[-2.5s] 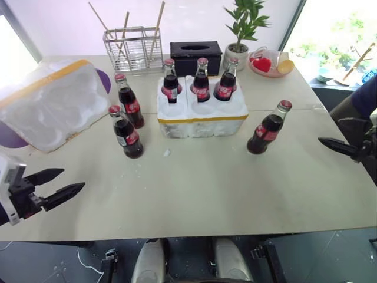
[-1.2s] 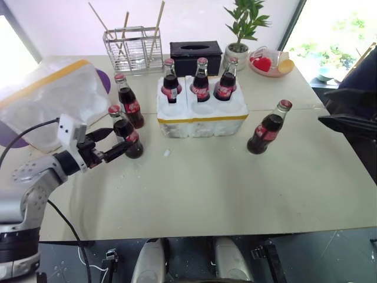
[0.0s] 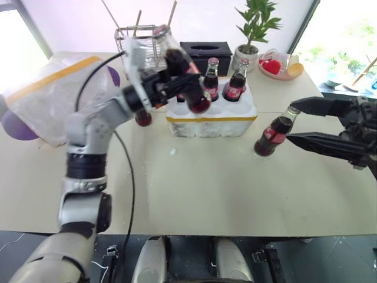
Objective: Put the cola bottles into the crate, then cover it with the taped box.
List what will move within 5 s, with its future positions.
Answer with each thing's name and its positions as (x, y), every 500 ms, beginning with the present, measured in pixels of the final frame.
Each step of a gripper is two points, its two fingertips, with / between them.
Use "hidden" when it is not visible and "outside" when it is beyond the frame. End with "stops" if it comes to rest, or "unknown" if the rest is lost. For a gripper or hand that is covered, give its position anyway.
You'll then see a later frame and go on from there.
glass cola bottle: (184, 73) (207, 85) (208, 100) (212, 100) (211, 100) (210, 99) (210, 98) (212, 98) (210, 98) stops
glass cola bottle: (139, 101) (134, 100) (134, 100) (138, 101) (138, 102) (149, 96) (173, 74) (178, 90) (176, 98) stops
left gripper: (187, 66)/(201, 75) (207, 82)/(220, 91) (181, 96)/(198, 112) (114, 104)/(137, 112) (129, 100)/(148, 105) (148, 92)/(164, 97) (176, 70)/(190, 77) (178, 90)/(192, 101) (176, 79)/(191, 94) (191, 126)/(197, 150) (192, 120)/(200, 143)
right gripper: (290, 104)/(286, 136) (287, 109)/(278, 137) (283, 111)/(271, 137) (275, 114)/(263, 139) (271, 111)/(259, 136) (273, 110)/(260, 134) (277, 110)/(263, 132) (282, 111)/(266, 131) (291, 132)/(273, 148) (295, 137)/(272, 144) (280, 126)/(258, 131)

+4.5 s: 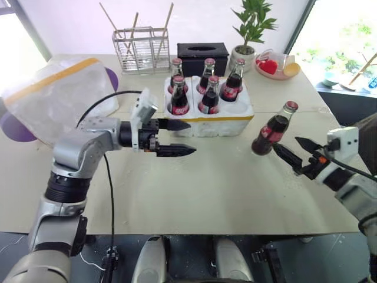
glass cola bottle: (179, 100) (178, 100) (171, 100) (172, 99) (174, 99) stops
glass cola bottle: (273, 130) (272, 130) (283, 86) (270, 70) (256, 82) (242, 95) (239, 97) stops
white foam box cover with yellow tape: (60, 101) (59, 101) (54, 104) (54, 103) (55, 101) (56, 100) (56, 98) (62, 96) (62, 94) stops
left gripper: (191, 126)/(197, 150) (192, 120)/(200, 143) (179, 112)/(190, 133) (137, 112)/(149, 133) (75, 116)/(86, 137) (12, 120)/(24, 141) (2, 112)/(18, 134) (19, 106)/(32, 130) (17, 102)/(28, 128) (14, 106)/(26, 131) (30, 112)/(38, 137)
right gripper: (295, 137)/(272, 144) (280, 126)/(258, 131) (279, 82)/(258, 88) (275, 65)/(256, 73) (280, 74)/(261, 86) (285, 84)/(267, 99) (293, 95)/(274, 109) (292, 101)/(272, 113) (290, 104)/(270, 114) (289, 106)/(269, 116) (287, 108)/(267, 118)

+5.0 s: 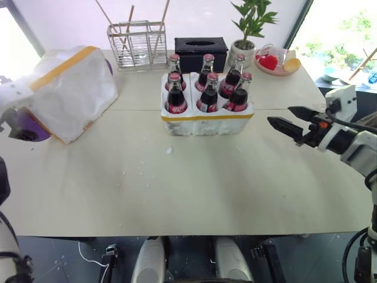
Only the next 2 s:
white foam box cover with yellow tape: (65, 93) (71, 90) (120, 72) (181, 50) (202, 54)
left gripper: (30, 112)/(38, 137) (34, 103)/(42, 119) (79, 81)/(83, 94) (135, 53)/(134, 64) (159, 51)/(157, 61)
right gripper: (287, 108)/(267, 118) (286, 108)/(266, 119) (288, 110)/(267, 121) (291, 114)/(270, 123) (292, 114)/(272, 123)

